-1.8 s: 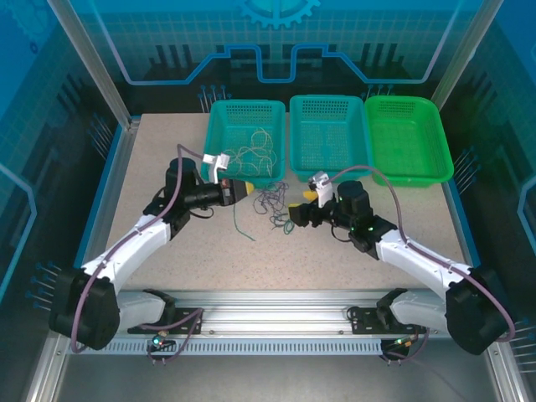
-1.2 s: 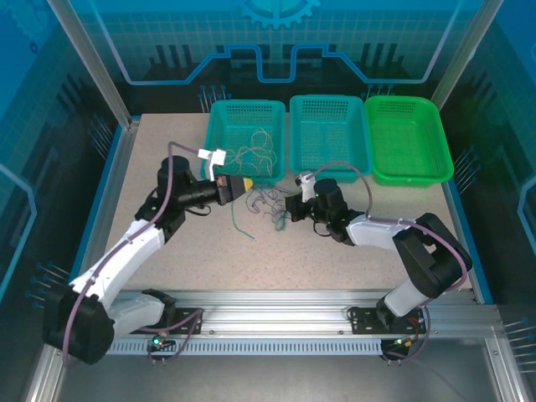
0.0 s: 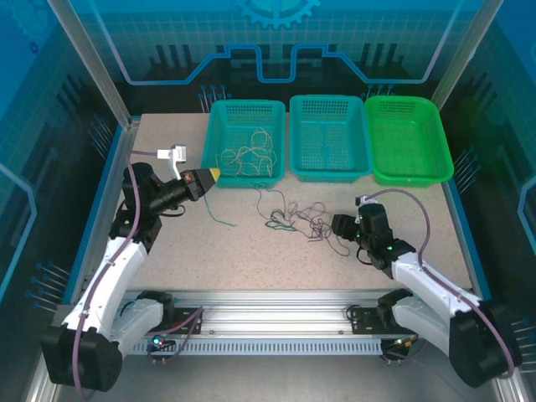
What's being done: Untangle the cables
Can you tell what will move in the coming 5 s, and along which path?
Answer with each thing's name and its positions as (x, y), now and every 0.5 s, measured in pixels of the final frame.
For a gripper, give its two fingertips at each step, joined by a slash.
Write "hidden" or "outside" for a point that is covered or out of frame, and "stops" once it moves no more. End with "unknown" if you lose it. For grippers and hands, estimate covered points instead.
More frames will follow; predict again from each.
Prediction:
green cable: (231, 193) (238, 201) (240, 203) (239, 201) (237, 199) (230, 190) (225, 182) (217, 174) (244, 169) (322, 141) (318, 151)
dark purple cable: (297, 215) (285, 221) (280, 226) (275, 218) (275, 218) (300, 214) (339, 214) (361, 217) (355, 223) (335, 219) (334, 222)
dark purple cable: (313, 220) (301, 223) (300, 224) (299, 224) (299, 224) (309, 219) (340, 217) (360, 220) (355, 225) (340, 222) (341, 223)
dark purple cable: (326, 232) (321, 231) (320, 231) (320, 231) (320, 231) (323, 229) (338, 233) (348, 235) (346, 237) (337, 239) (337, 239)
robot's left gripper: (218, 171)/(218, 171) (236, 180)/(236, 180) (235, 181)/(236, 182) (231, 177)/(232, 177) (235, 179)/(235, 179) (208, 168)/(208, 168) (185, 166)/(185, 166) (179, 161)/(180, 160) (239, 139)/(240, 139) (312, 124)/(313, 124) (281, 124)/(296, 122)
robot's right gripper: (337, 218)/(353, 221) (270, 196)/(281, 180) (258, 202)/(262, 193) (275, 207)/(283, 196) (259, 202)/(263, 191) (302, 183)/(302, 183) (366, 186)/(367, 186) (403, 209)/(403, 209) (350, 206)/(350, 206) (335, 227)/(343, 229) (329, 207)/(347, 205)

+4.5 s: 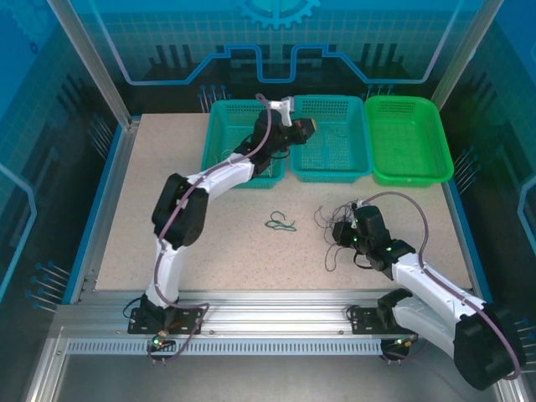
green cable: (322, 141) (318, 150) (316, 156) stops
green cable: (281, 222) (281, 222) (281, 222) (285, 223) (294, 211) (307, 176) (315, 157) stops
dark purple cable: (335, 219) (334, 222) (334, 224) (334, 224) (334, 224) (334, 224) (334, 224) (335, 224) (326, 220) (314, 214) (297, 207)
dark purple cable: (337, 239) (337, 239) (338, 240) (338, 240) (338, 240) (338, 240) (338, 240) (338, 240) (339, 241) (343, 241) (348, 237)
robot's left gripper: (312, 123)/(313, 123) (286, 125)/(301, 124) (224, 147)/(244, 155) (216, 180)/(238, 197) (237, 188)/(252, 215) (243, 189)/(261, 210) (259, 195)/(277, 207) (296, 228)/(314, 230) (314, 221)/(314, 221) (279, 189)/(280, 189) (236, 186)/(236, 186)
robot's right gripper: (336, 228)/(341, 229) (333, 208)/(352, 208) (269, 217)/(283, 206) (277, 218)/(278, 218) (292, 195)/(293, 195) (319, 137)/(326, 137) (340, 149)/(355, 151) (355, 205)/(370, 210) (317, 216)/(332, 216) (353, 217)/(353, 217) (366, 221)/(373, 226)

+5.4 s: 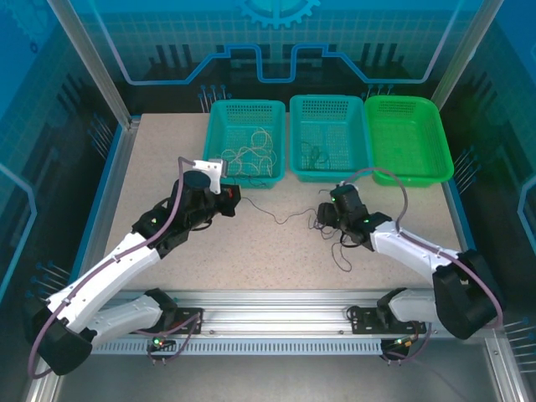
dark purple cable: (284, 209) (260, 204) (259, 214) (271, 227) (268, 223) (265, 218) (249, 205) (250, 202) (251, 204) (262, 189) (326, 148)
dark purple cable: (328, 221) (331, 226) (337, 217) (323, 201) (310, 192) (327, 187) (376, 211) (356, 214) (348, 214) (346, 214) (343, 214)
dark purple cable: (338, 241) (339, 243) (345, 236) (340, 215) (313, 194) (330, 197) (380, 214) (368, 214) stops
robot's left gripper: (238, 188)/(238, 188) (193, 172)/(193, 172) (181, 191)/(184, 191) (218, 195)/(229, 196) (282, 206)/(293, 215) (279, 190)/(279, 190) (240, 169)/(240, 169) (244, 160)/(245, 160) (245, 166)/(245, 166) (232, 164)/(246, 176) (245, 180)/(257, 206)
robot's right gripper: (325, 211)/(342, 213) (330, 222)/(335, 223) (348, 212)/(349, 212) (331, 192)/(331, 192) (319, 180)/(319, 180) (344, 181)/(344, 181) (370, 206)/(370, 206) (301, 211)/(316, 207) (251, 235)/(258, 224) (262, 178)/(262, 178) (336, 81)/(336, 81)

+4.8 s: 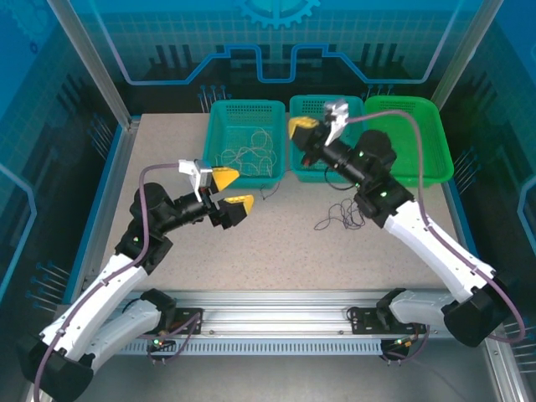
dark purple cable: (279, 169) (396, 117) (392, 155) (389, 163) (388, 157) stops
dark purple cable: (343, 214) (343, 214) (343, 214) (343, 214) (343, 214) (343, 214) (344, 214) (348, 212) (357, 209) (344, 210) (325, 213)
dark purple cable: (365, 214) (365, 214) (365, 214) (365, 214) (365, 214) (365, 214) (364, 214) (365, 214) (370, 214) (355, 212) (335, 211)
robot's left gripper: (238, 174)/(253, 196) (245, 180)/(258, 207) (246, 179)/(260, 205) (247, 180)/(261, 205) (249, 182)/(263, 206) (276, 198)/(291, 220) (314, 213)/(330, 231) (325, 224)/(329, 227) (289, 198)/(289, 198) (263, 189)/(268, 192) (302, 205)/(310, 210)
robot's right gripper: (292, 122)/(292, 122) (407, 48)/(407, 48) (408, 106)/(409, 106) (407, 135)/(407, 135) (400, 116)/(412, 127) (364, 144)/(379, 150) (346, 207)/(361, 211) (349, 213)/(349, 213) (361, 208)/(362, 208) (364, 210)/(364, 210) (327, 197)/(327, 197)

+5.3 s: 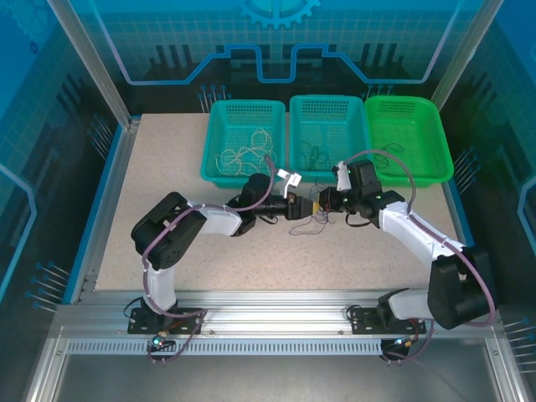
dark purple cable: (314, 214) (301, 216) (288, 218) (276, 220) (274, 212) (273, 203) (272, 194) (257, 192) (257, 202) (261, 214) (287, 209)
dark purple cable: (322, 210) (310, 216) (298, 222) (286, 229) (317, 226) (348, 224) (379, 222) (346, 228) (339, 228) stops
robot's left gripper: (314, 204)/(318, 206) (308, 197)/(308, 197) (293, 200)/(293, 200) (268, 192)/(269, 193) (173, 170)/(174, 170) (142, 175)/(142, 175) (151, 171)/(152, 171) (211, 149)/(212, 149) (253, 152)/(253, 152) (256, 150)/(256, 151) (249, 151)/(258, 159)
robot's right gripper: (320, 199)/(320, 199) (351, 199)/(351, 199) (322, 205)/(330, 207) (286, 219)/(289, 219) (352, 212)/(353, 213) (395, 212)/(396, 212) (386, 219)/(386, 219) (333, 202)/(351, 204) (266, 206)/(276, 192) (237, 213)/(245, 200) (249, 196)/(249, 196)

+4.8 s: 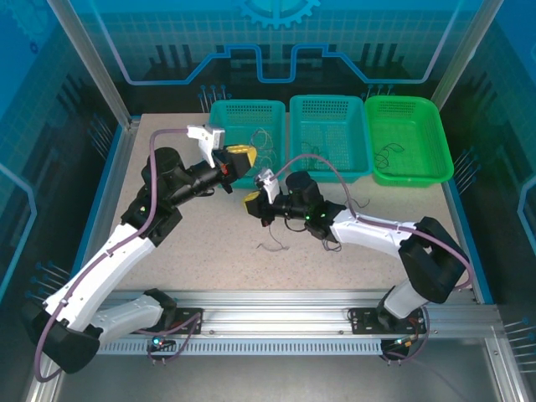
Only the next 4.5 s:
dark purple cable: (264, 221) (321, 191) (379, 160) (391, 152) (393, 153) (394, 154) (395, 156) (389, 159) stops
robot's left gripper: (255, 150)/(255, 150) (242, 158)/(256, 173) (239, 168)/(252, 186) (240, 169)/(253, 189) (241, 170)/(254, 190) (244, 170)/(257, 189) (246, 171)/(260, 189) (253, 174)/(266, 192) (309, 187)/(317, 207) (356, 159)/(365, 179)
robot's right gripper: (243, 202)/(243, 201) (285, 143)/(286, 143) (403, 92)/(404, 92) (403, 127)/(403, 127) (422, 114)/(423, 115) (412, 128)/(419, 137) (412, 136)/(425, 146) (412, 156)/(430, 157) (407, 148)/(408, 148) (395, 148)/(396, 149)

